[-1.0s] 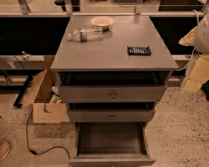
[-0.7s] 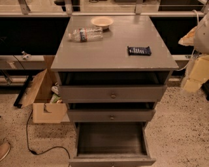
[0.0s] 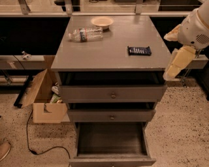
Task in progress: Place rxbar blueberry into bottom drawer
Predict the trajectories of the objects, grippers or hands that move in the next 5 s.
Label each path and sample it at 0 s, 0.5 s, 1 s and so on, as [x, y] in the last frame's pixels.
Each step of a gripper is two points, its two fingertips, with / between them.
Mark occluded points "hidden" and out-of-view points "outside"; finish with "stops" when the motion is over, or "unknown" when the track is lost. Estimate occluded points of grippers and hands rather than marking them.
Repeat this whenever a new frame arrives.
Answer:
robot gripper with yellow fingers: [167, 78]/[164, 38] [156, 70]/[157, 35] [155, 69]/[157, 35] [150, 62]/[153, 32] [142, 59]/[149, 34] [137, 59]/[144, 37] [133, 60]/[140, 41] [131, 61]/[138, 44] [131, 60]/[138, 45] [133, 55]/[136, 48] [137, 53]/[140, 44]

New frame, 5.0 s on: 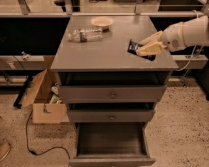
dark blue rxbar blueberry bar: [142, 50] [138, 59] [137, 68] [134, 87] [131, 107] [128, 124] [125, 135] [122, 144] [117, 147] [115, 146] [115, 146]
robot gripper with yellow fingers: [137, 53]/[140, 44] [133, 62]/[136, 52] [132, 70]/[135, 61] [131, 87]/[133, 80] [129, 104]/[130, 99] [127, 120]/[128, 116] [125, 131]/[126, 128] [123, 141]/[123, 137] [119, 145]/[119, 142] [117, 144]/[117, 141] [113, 143]/[117, 140]

